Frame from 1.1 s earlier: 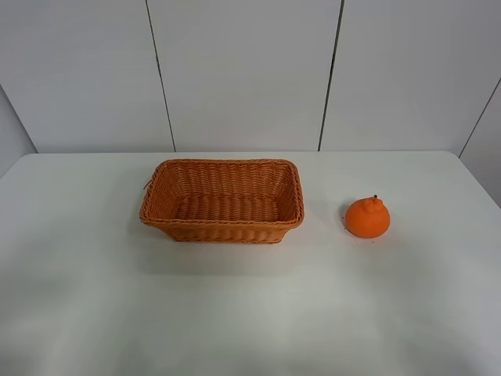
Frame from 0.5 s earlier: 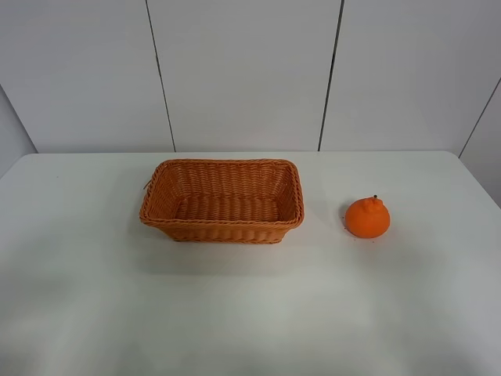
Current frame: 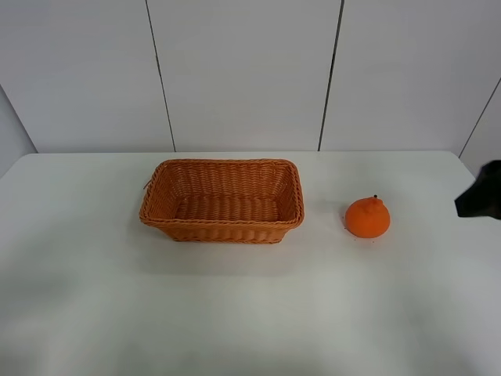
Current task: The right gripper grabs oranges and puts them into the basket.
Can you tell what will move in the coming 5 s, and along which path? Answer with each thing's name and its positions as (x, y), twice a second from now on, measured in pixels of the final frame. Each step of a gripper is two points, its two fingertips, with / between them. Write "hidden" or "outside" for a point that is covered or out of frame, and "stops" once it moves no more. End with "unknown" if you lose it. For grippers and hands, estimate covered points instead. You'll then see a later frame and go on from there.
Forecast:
orange fruit with stem: (367, 218) (367, 218) (367, 218) (369, 218) (370, 216) (346, 204) (299, 186) (253, 168) (238, 174) (236, 190) (235, 202)
black right gripper: (459, 216)/(499, 213) (393, 183)/(448, 180) (358, 200)/(405, 194) (348, 221)/(393, 214) (356, 223)/(388, 212) (341, 208)/(361, 195) (295, 190)/(315, 176) (249, 171)/(268, 157) (228, 163)/(255, 146) (218, 158)/(256, 139) (237, 147)/(283, 130)

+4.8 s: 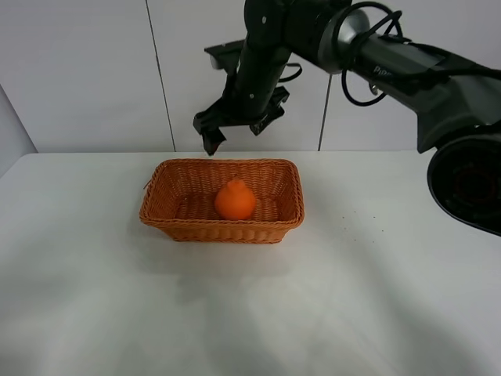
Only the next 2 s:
black right gripper: (211, 154)/(256, 135) (294, 131)/(340, 120) (366, 115)/(417, 111) (406, 122)/(471, 117) (427, 126)/(499, 121)

